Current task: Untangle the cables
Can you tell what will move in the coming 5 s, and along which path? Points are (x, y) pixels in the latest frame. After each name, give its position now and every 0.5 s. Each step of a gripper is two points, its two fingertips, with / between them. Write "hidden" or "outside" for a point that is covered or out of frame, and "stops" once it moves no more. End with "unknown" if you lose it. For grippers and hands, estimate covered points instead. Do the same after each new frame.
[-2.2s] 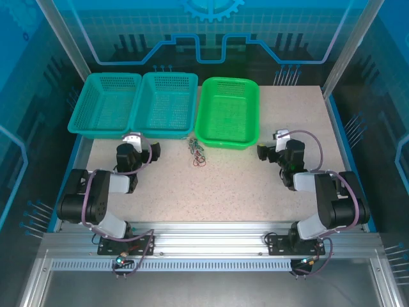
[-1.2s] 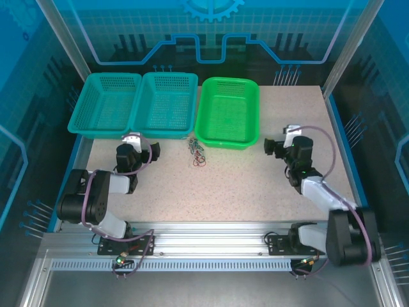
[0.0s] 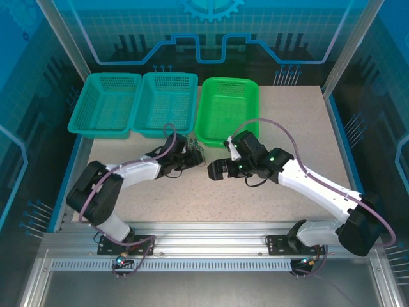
white cable: (195, 147) (196, 161) (199, 185) (203, 188) (206, 182) (207, 181) (207, 181) (213, 178) (219, 175) (217, 176) (217, 179)
white cable: (196, 150) (197, 163) (200, 187) (203, 190) (206, 185) (207, 184) (207, 184) (213, 180) (218, 177) stops
white cable: (197, 151) (198, 165) (200, 188) (203, 191) (206, 186) (206, 185) (206, 185) (212, 181) (218, 178) (216, 179) (219, 180)
red cable: (197, 154) (198, 168) (200, 189) (203, 192) (206, 188) (206, 187) (206, 187) (213, 183) (219, 179) stops
green cable: (196, 150) (198, 162) (200, 185) (203, 188) (206, 184) (207, 183) (207, 183) (213, 180) (219, 177) stops
robot's left gripper: (191, 161)/(199, 158) (197, 161)/(197, 161) (195, 197)/(195, 197) (192, 197)/(192, 197) (182, 196)/(184, 196) (185, 177)/(195, 180) (207, 179)/(215, 191) (207, 172)/(207, 172) (202, 174)/(206, 175) (207, 195)/(216, 188) (213, 187)/(216, 185)
robot's right gripper: (211, 172)/(231, 169) (216, 169)/(238, 167) (203, 186)/(223, 185) (202, 185)/(202, 185) (226, 177)/(226, 177) (224, 177)/(224, 177) (217, 178)/(218, 178) (242, 177)/(242, 177) (240, 179)/(240, 179) (234, 190)/(234, 190) (231, 191)/(232, 191)

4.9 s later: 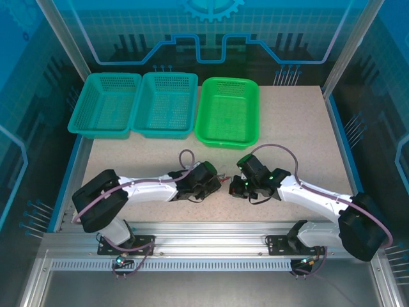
white cable: (215, 178) (229, 181) (220, 187) (213, 180) (183, 185) (192, 182) (190, 170) (172, 154) (154, 138) (131, 119) (107, 99)
white cable: (215, 179) (246, 183) (238, 187) (240, 184) (244, 176) (232, 165) (235, 162) (251, 165) (267, 168) stops
white cable: (215, 180) (245, 184) (236, 188) (240, 185) (244, 177) (233, 166) (236, 163) (251, 166) (267, 169) stops
red cable: (217, 180) (244, 185) (236, 189) (238, 187) (240, 179) (231, 168) (236, 165) (251, 167) (267, 169) stops
green cable: (216, 179) (244, 184) (240, 189) (245, 187) (246, 177) (234, 166) (237, 163) (252, 166) (267, 169) stops
robot's left gripper: (211, 189)/(217, 185) (195, 178)/(195, 178) (194, 185)/(195, 185) (190, 179)/(190, 179) (156, 183)/(156, 182) (182, 167)/(192, 171) (210, 166)/(214, 170) (184, 150)/(184, 151) (150, 142)/(150, 142) (104, 77)/(104, 77) (92, 77)/(93, 76)
robot's right gripper: (231, 191)/(231, 191) (268, 192)/(268, 192) (249, 179)/(264, 180) (240, 185)/(246, 185) (254, 173)/(254, 173) (238, 158)/(238, 158) (230, 162)/(230, 162) (265, 154)/(265, 154) (282, 168)/(282, 168) stops

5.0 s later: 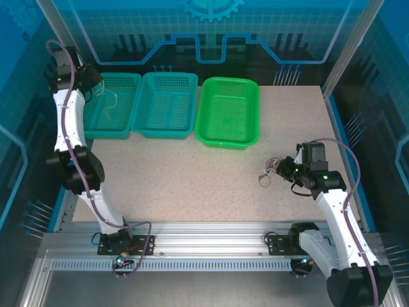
white cable: (107, 99) (112, 118) stops
white cable: (270, 168) (266, 164) (240, 159) (228, 160) (223, 160) (202, 166) (169, 169) (146, 145) (111, 110) (114, 121) (114, 122)
white cable: (269, 169) (265, 166) (240, 161) (228, 161) (238, 158) (253, 166) (254, 183) stops
red cable: (269, 170) (266, 167) (241, 162) (229, 163) (239, 158) (254, 165) (253, 183) stops
green cable: (270, 169) (267, 166) (240, 162) (228, 162) (238, 160) (254, 168) (254, 184) (250, 184) stops
robot's left gripper: (92, 77)/(93, 77) (95, 96)/(104, 87) (157, 129)/(165, 126) (205, 169)/(212, 167) (216, 162)/(216, 162) (171, 154)/(171, 153) (178, 162)/(178, 162) (145, 101)/(145, 101) (98, 74)/(98, 74) (99, 122)/(107, 110) (105, 97)/(112, 84)
robot's right gripper: (279, 167)/(279, 168) (275, 164)/(276, 164) (248, 157)/(248, 157) (233, 158)/(233, 158) (232, 156)/(232, 156) (280, 157)/(280, 157) (264, 172)/(271, 175) (256, 170)/(265, 173) (257, 169)/(267, 172) stops

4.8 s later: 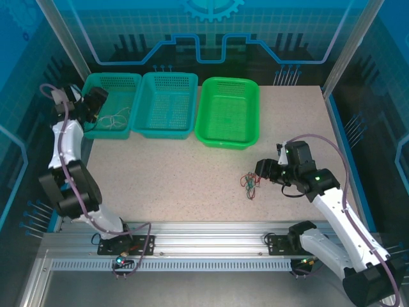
white cable: (251, 184) (251, 184) (250, 186) (243, 181) (230, 177) (223, 179) (222, 179) (217, 179) (214, 181) (215, 180) (228, 176)
red cable: (251, 184) (252, 184) (250, 186) (244, 182) (232, 179) (225, 182) (225, 180) (220, 180) (216, 182) (217, 183) (229, 176)
green cable: (250, 184) (250, 184) (250, 186) (244, 182) (230, 177) (224, 177) (222, 177) (218, 177) (215, 179) (215, 179) (225, 176)
robot's left gripper: (98, 109)/(105, 95) (149, 115)/(157, 108) (200, 170)/(211, 169) (199, 166)/(212, 166) (203, 167)/(213, 166) (212, 173)/(219, 172) (217, 171)/(218, 171) (205, 172)/(205, 172) (210, 174)/(210, 174) (208, 172)/(208, 172) (188, 166)/(188, 166)
robot's right gripper: (257, 168)/(268, 172) (258, 168)/(269, 173) (253, 174)/(264, 180) (252, 176)/(252, 176) (230, 173)/(231, 173) (226, 172)/(226, 172) (226, 171)/(226, 171) (258, 165)/(258, 165) (217, 176)/(227, 173) (213, 177)/(213, 177) (251, 168)/(251, 168)

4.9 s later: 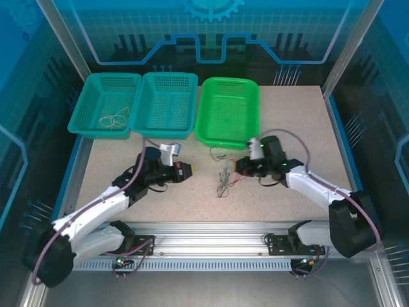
white cable: (226, 175) (237, 177) (240, 177) (238, 175) (230, 166) (219, 158) (211, 168) (197, 157) (196, 160) (206, 162) (212, 159)
red cable: (228, 175) (237, 177) (240, 178) (239, 178) (251, 179) (264, 181) (258, 190) (255, 189) (254, 182) (243, 174) (235, 173)
green cable: (223, 175) (234, 177) (238, 176) (238, 176) (247, 174) (256, 173) (248, 183) (249, 181) (253, 175) (247, 168) (239, 166)
robot's left gripper: (194, 169)/(194, 169) (190, 168)/(194, 168) (226, 171)/(233, 174) (224, 167)/(233, 168) (228, 172)/(228, 172) (191, 141)/(191, 141) (188, 154)/(189, 154) (175, 146)/(175, 146) (140, 150)/(141, 150) (163, 159)/(171, 158) (199, 152)/(208, 158)
robot's right gripper: (234, 168)/(234, 168) (250, 174)/(251, 174) (242, 171)/(243, 171) (243, 173)/(243, 173) (244, 173)/(244, 173) (281, 181)/(282, 182) (250, 173)/(266, 175) (232, 183)/(241, 182) (251, 170)/(252, 171) (232, 156)/(233, 156) (220, 160)/(221, 160)

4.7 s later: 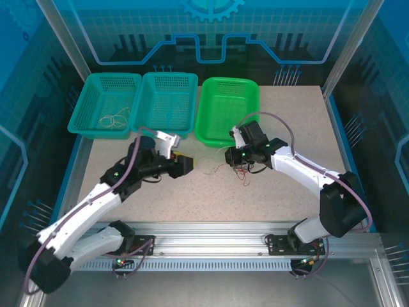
white cable: (211, 161) (213, 158) (215, 156) (219, 146) (170, 119) (120, 90) (121, 110) stops
red cable: (237, 172) (233, 173) (230, 174) (240, 177) (257, 191) (255, 191) (255, 189) (249, 187) (246, 184) (245, 185) (246, 182)
green cable: (241, 166) (237, 167) (233, 167) (244, 169) (254, 182) (254, 182) (255, 182) (251, 179) (248, 177) (247, 177) (255, 178)
robot's left gripper: (187, 157)/(195, 160) (203, 153)/(213, 160) (209, 149)/(215, 153) (197, 134)/(197, 134) (155, 98)/(155, 98) (104, 72)/(104, 72) (91, 90)/(100, 82) (172, 124)/(179, 121) (215, 174)/(225, 173) (228, 175)/(233, 172) (224, 164)/(224, 164)
robot's right gripper: (227, 158)/(228, 158) (219, 161)/(220, 161) (216, 161)/(217, 160) (232, 162)/(234, 162) (244, 176)/(246, 177) (243, 174)/(245, 174) (245, 172)/(247, 172) (239, 168)/(240, 168) (237, 166)/(238, 166) (235, 166)/(236, 166) (238, 165)/(239, 165)

